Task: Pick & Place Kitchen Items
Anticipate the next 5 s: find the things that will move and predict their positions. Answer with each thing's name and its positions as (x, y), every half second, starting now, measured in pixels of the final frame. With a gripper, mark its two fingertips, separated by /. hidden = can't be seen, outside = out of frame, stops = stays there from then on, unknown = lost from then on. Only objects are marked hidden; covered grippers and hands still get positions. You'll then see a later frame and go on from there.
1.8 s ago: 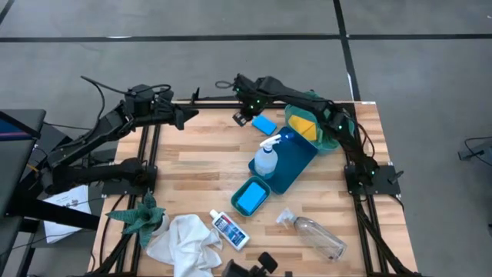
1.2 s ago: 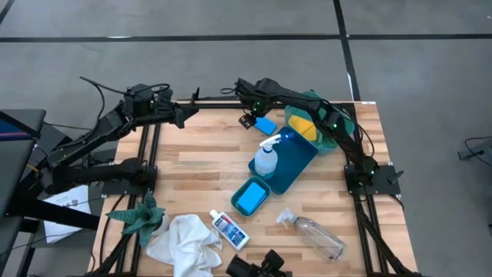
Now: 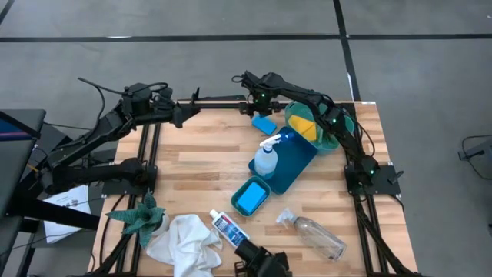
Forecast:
robot's left gripper: (200, 110)/(200, 110) (201, 103)/(201, 103) (194, 97)/(194, 97) (187, 93)/(187, 93) (180, 90)/(180, 90) (168, 88)/(168, 88) (163, 88)/(163, 88) (162, 90)/(162, 90) (167, 92)/(167, 92) (223, 94)/(223, 94) (256, 112)/(256, 112)
robot's right gripper: (250, 118)/(258, 118) (250, 119)/(259, 121) (250, 119)/(257, 124) (258, 120)/(263, 127) (257, 124)/(260, 130) (257, 124)/(260, 128) (251, 125)/(254, 130) (237, 123)/(242, 129) (237, 97)/(240, 98) (287, 55)/(287, 55) (316, 53)/(316, 53)

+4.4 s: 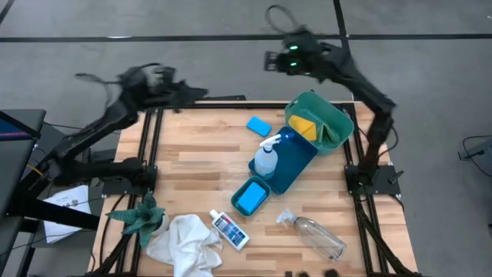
robot's left gripper: (208, 92)/(208, 92) (253, 109)/(253, 109) (261, 113)/(261, 113) (259, 122)/(259, 122) (258, 118)/(258, 118) (254, 123)/(254, 123) (245, 127)/(245, 127) (269, 122)/(269, 122) (268, 121)/(268, 121) (260, 121)/(260, 121) (257, 123)/(257, 123)
robot's right gripper: (276, 61)/(277, 61) (314, 52)/(314, 52) (315, 56)/(316, 56) (314, 59)/(314, 59) (314, 59)/(314, 59) (314, 58)/(314, 58) (308, 61)/(308, 61) (305, 66)/(305, 66) stops

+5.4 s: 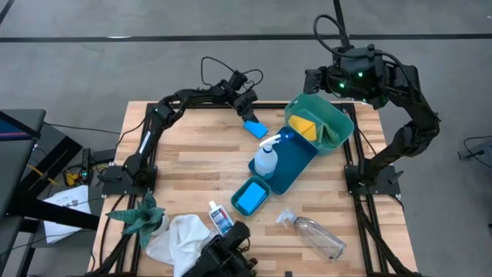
blue sponge: (255, 128) (255, 128) (255, 128) (255, 128) (255, 128) (250, 130) (241, 135) stops
robot's left gripper: (257, 122)/(257, 122) (255, 100)/(255, 100) (249, 112)/(249, 112) (251, 124)/(251, 124) (249, 124)/(249, 124) (242, 129)/(242, 129) (232, 134)/(232, 134) (238, 128)/(238, 128) (232, 121)/(236, 125) (227, 128)/(232, 132) (223, 131)/(228, 135)

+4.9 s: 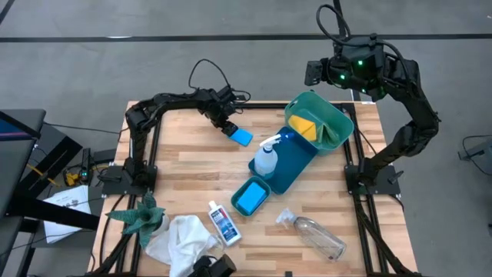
blue sponge: (240, 135) (232, 140) (228, 142) (230, 142) (230, 142) (231, 142) (224, 138) (228, 137) (226, 161) (224, 173) (232, 185)
robot's left gripper: (226, 129)/(230, 133) (212, 136)/(217, 140) (214, 133)/(220, 135) (216, 137)/(223, 139) (218, 137)/(223, 139) (223, 139)/(223, 139) (216, 137)/(216, 137) (218, 138)/(218, 138) (221, 154)/(221, 154) (221, 165)/(221, 165) (235, 170)/(235, 170)
robot's right gripper: (308, 63)/(308, 63) (308, 63)/(309, 63) (310, 60)/(310, 60) (309, 60)/(309, 60) (309, 61)/(309, 61) (309, 61)/(310, 61) (310, 61)/(310, 61) (313, 57)/(314, 57) (307, 64)/(307, 64) (310, 77)/(310, 77) (311, 84)/(311, 84)

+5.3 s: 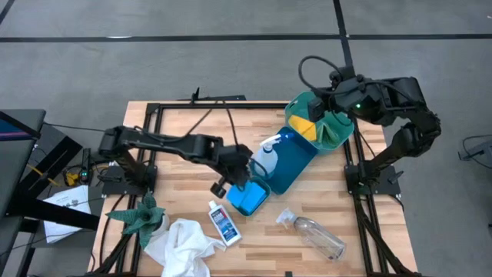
blue sponge: (239, 192) (247, 197) stops
robot's left gripper: (243, 180)/(243, 180) (254, 186)/(254, 186) (255, 188)/(255, 188) (254, 189)/(254, 189) (254, 189)/(254, 189) (254, 189)/(254, 189) (255, 189)/(253, 191) (257, 185)/(254, 189) (254, 180)/(252, 185) (233, 171)/(233, 176) (206, 146)/(207, 151)
robot's right gripper: (313, 90)/(313, 90) (314, 92)/(314, 92) (314, 92)/(314, 92) (314, 92)/(314, 92) (314, 92)/(314, 92) (314, 92)/(314, 92) (314, 92)/(314, 92) (314, 92)/(314, 92) (314, 94)/(314, 94) (314, 101)/(314, 101) (310, 109)/(310, 109)

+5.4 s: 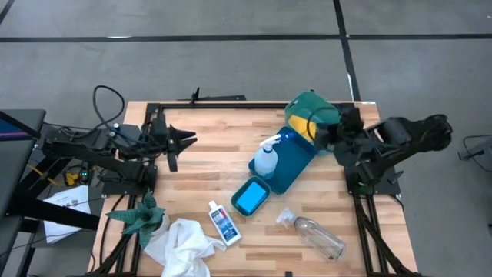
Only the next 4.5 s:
robot's left gripper: (196, 134)/(198, 139) (195, 123)/(197, 127) (200, 120)/(203, 124) (201, 120)/(203, 124) (203, 124)/(205, 128) (205, 128)/(207, 133) (203, 132)/(205, 136) stops
robot's right gripper: (317, 124)/(317, 124) (316, 136)/(316, 136) (328, 128)/(329, 127) (318, 163)/(325, 156) (311, 193)/(320, 185) (293, 218)/(302, 210) (287, 224)/(295, 215) (289, 224)/(297, 215) stops

